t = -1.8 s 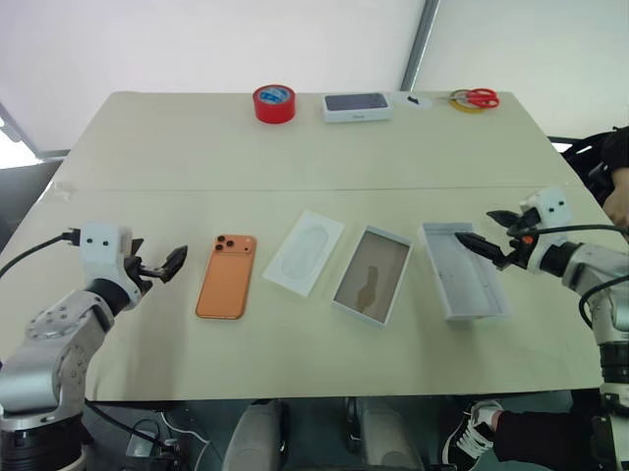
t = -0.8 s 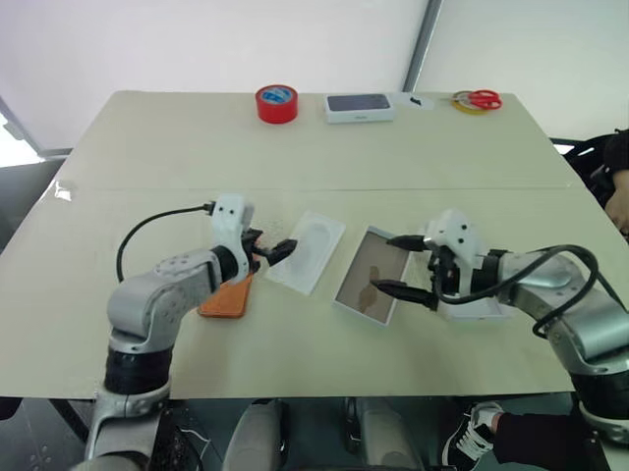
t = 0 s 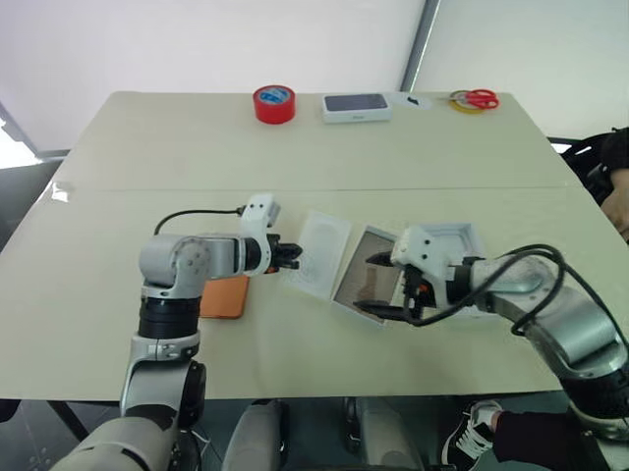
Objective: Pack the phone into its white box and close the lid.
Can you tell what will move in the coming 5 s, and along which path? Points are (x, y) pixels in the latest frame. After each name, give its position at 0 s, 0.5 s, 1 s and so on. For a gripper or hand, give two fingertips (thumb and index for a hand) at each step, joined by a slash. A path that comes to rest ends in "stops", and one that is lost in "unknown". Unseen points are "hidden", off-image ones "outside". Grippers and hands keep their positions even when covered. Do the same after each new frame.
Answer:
white insert tray: (317, 254) (291, 230) (269, 209) (262, 198) (300, 222) (306, 245) stops
white box base with brown interior: (372, 277) (373, 276) (345, 263) (316, 250) (316, 250) (316, 250) (315, 250) (311, 251) stops
left gripper: (303, 250)/(296, 258) (278, 226)/(275, 232) (254, 208)/(252, 214) (245, 199)/(243, 205) (283, 221)/(280, 227) (296, 242)/(287, 252) (302, 233)/(269, 249) (263, 241)/(228, 232) (243, 271)/(210, 247) (243, 284)/(211, 258) (244, 284)/(212, 257)
right gripper: (353, 303)/(366, 260) (349, 322)/(356, 296) (332, 310)/(335, 294) (321, 290)/(322, 276) (344, 268)/(349, 240) (366, 254)/(375, 227) (358, 244)/(366, 223) (327, 229)/(328, 226) (305, 234)/(306, 230) (310, 240)/(311, 236) (316, 257)/(316, 253)

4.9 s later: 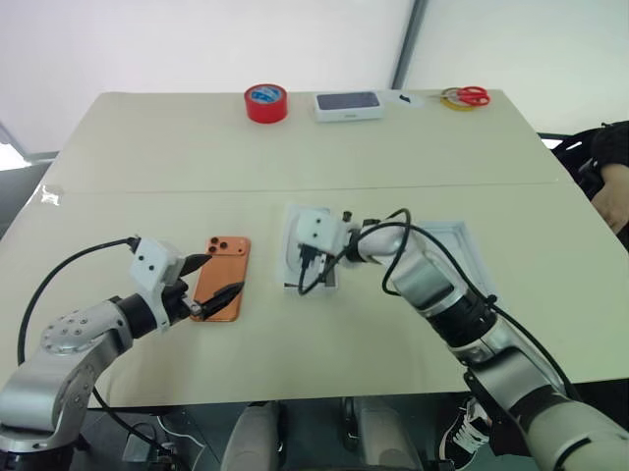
left gripper: (244, 283)/(212, 256) (244, 289)/(212, 263) (243, 286)/(211, 258) (243, 285)/(211, 257) (244, 286)/(213, 258) (242, 285)/(209, 266) (229, 281)/(192, 283) (226, 278)/(187, 293) (236, 278)/(200, 291) (238, 277)/(210, 287) (230, 268)/(220, 280)
right gripper: (313, 253)/(313, 249) (325, 272)/(325, 268) (334, 258)/(334, 254) (311, 242)/(311, 238) (307, 246)/(308, 242) (300, 263)/(300, 259) (269, 274)/(269, 270) (248, 285)/(248, 281) (249, 286)/(249, 282) (249, 286)/(249, 282) (252, 281)/(252, 277)

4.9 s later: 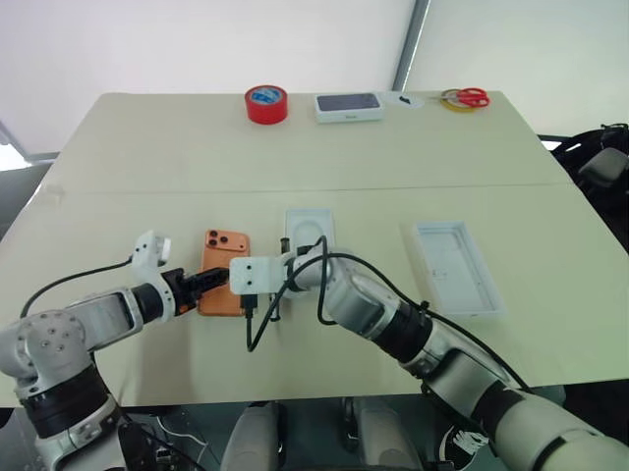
orange smartphone: (224, 273) (228, 265) (261, 275) (260, 274) (260, 274) (260, 274) (254, 274) stops
white insert tray: (310, 248) (310, 248) (310, 248) (310, 248) (311, 248) (312, 247) (307, 239) (306, 236) stops
white box base with brown interior: (310, 251) (310, 251) (310, 251) (310, 251) (311, 251) (312, 250) (307, 242) (306, 239) stops
left gripper: (233, 272)/(221, 285) (219, 251)/(216, 260) (268, 249)/(265, 255) (212, 241)/(210, 245) (223, 273)/(221, 277) (227, 274)/(225, 278) (245, 272)/(243, 277) (244, 268)/(242, 272) (233, 256)/(231, 261) (248, 255)/(246, 260) (260, 261)/(258, 266)
right gripper: (249, 286)/(249, 282) (266, 262)/(266, 258) (340, 231)/(342, 227) (314, 261)/(316, 257) (301, 300)/(302, 296) (289, 299)/(290, 295) (276, 289)/(277, 286) (270, 285)/(271, 281) (269, 285)/(270, 281) (266, 284)/(267, 280) (263, 281)/(264, 277)

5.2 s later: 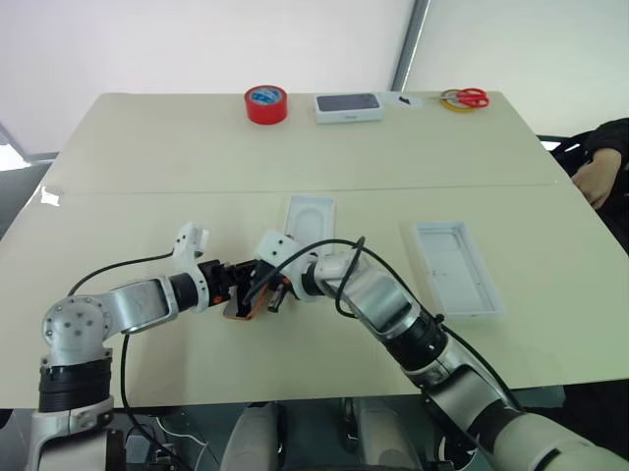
orange smartphone: (252, 276) (250, 274) (252, 275) (251, 277) (243, 276) (229, 279) (216, 284) (225, 281) (224, 284) stops
left gripper: (264, 263)/(262, 268) (257, 265)/(256, 270) (256, 271)/(255, 275) (256, 273)/(255, 278) (248, 268)/(246, 273) (236, 268)/(232, 276) (224, 279)/(219, 289) (217, 279)/(213, 286) (210, 272)/(207, 278) (204, 265)/(201, 271) (211, 268)/(198, 280)
right gripper: (261, 281)/(262, 277) (258, 276)/(259, 272) (258, 275)/(259, 271) (258, 276)/(259, 272) (249, 277)/(250, 273) (239, 283)/(240, 279) (236, 286)/(237, 282) (248, 273)/(249, 269) (257, 269)/(259, 266) (267, 266)/(269, 262) (257, 277)/(258, 273)
human hand: (574, 182)/(593, 206) (571, 177)/(588, 200) (564, 169)/(579, 187) (553, 157)/(564, 170) outside outside outside outside outside outside outside

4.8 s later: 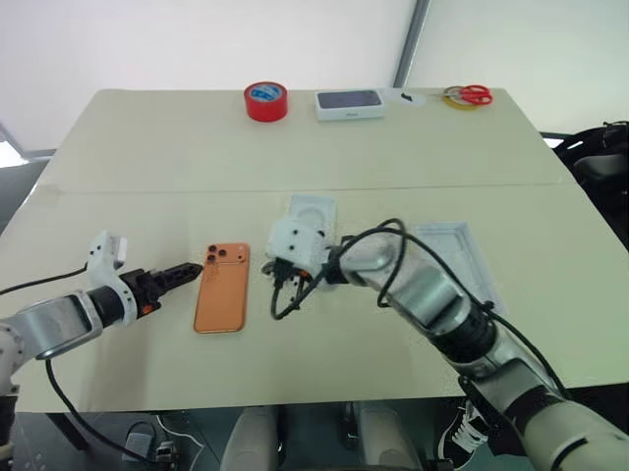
orange smartphone: (222, 287) (222, 287) (223, 286) (222, 284) (221, 283) (233, 255) (278, 218) (310, 222) (313, 229) (312, 232) (317, 234)
left gripper: (202, 266)/(200, 272) (229, 272)/(194, 295) (231, 276)/(204, 294) (229, 281)/(214, 294) (228, 285)/(221, 293) (237, 256)/(232, 264) (282, 219)/(277, 228) (317, 220)/(305, 231) (327, 215)/(296, 235) (291, 213)/(271, 228) (277, 231)/(272, 240)
right gripper: (261, 271)/(263, 267) (248, 290)/(249, 287) (246, 291)/(247, 287) (246, 291)/(247, 287) (246, 291)/(247, 287) (296, 254)/(297, 250) (357, 234)/(359, 230) (387, 243)/(389, 239) (384, 241)/(386, 237) (368, 234)/(369, 231) (343, 234)/(344, 230)

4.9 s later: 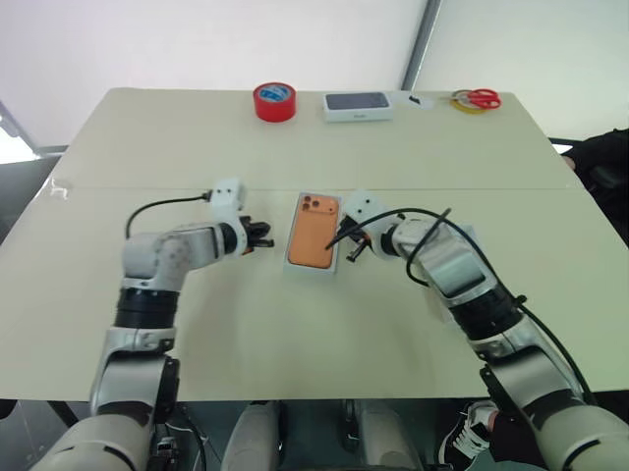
orange smartphone: (313, 232) (330, 241) (371, 279) stops
white box base with brown interior: (313, 235) (331, 244) (371, 282) stops
white box lid with phone picture: (463, 273) (463, 273) (463, 273) (463, 273) (463, 273) (461, 268) (426, 258) (351, 254) (318, 254) (334, 260) (350, 266)
left gripper: (270, 228)/(264, 237) (304, 243)/(302, 248) (342, 279)/(340, 282) (337, 272)/(335, 275) (318, 280)/(316, 282) (312, 285)/(309, 288) (306, 278)/(303, 281) (293, 259)/(291, 262) (294, 248)/(292, 252) (304, 241)/(302, 245) (313, 235)/(312, 238)
right gripper: (340, 233)/(341, 229) (355, 241)/(356, 237) (396, 281)/(397, 277) (412, 270)/(414, 266) (419, 273)/(430, 267) (423, 271)/(432, 267) (396, 256)/(402, 257) (328, 241)/(337, 247) (307, 236)/(319, 245) (353, 241)/(365, 243) (399, 246)/(411, 241)
human hand: (564, 159)/(572, 170) (572, 169)/(583, 182) (572, 174)/(584, 188) (580, 180)/(596, 201) (583, 184)/(603, 211) (583, 185)/(604, 213) (580, 183)/(599, 209) (574, 179)/(592, 202) (571, 175)/(588, 196) (574, 179)/(592, 201) (578, 183)/(597, 206)

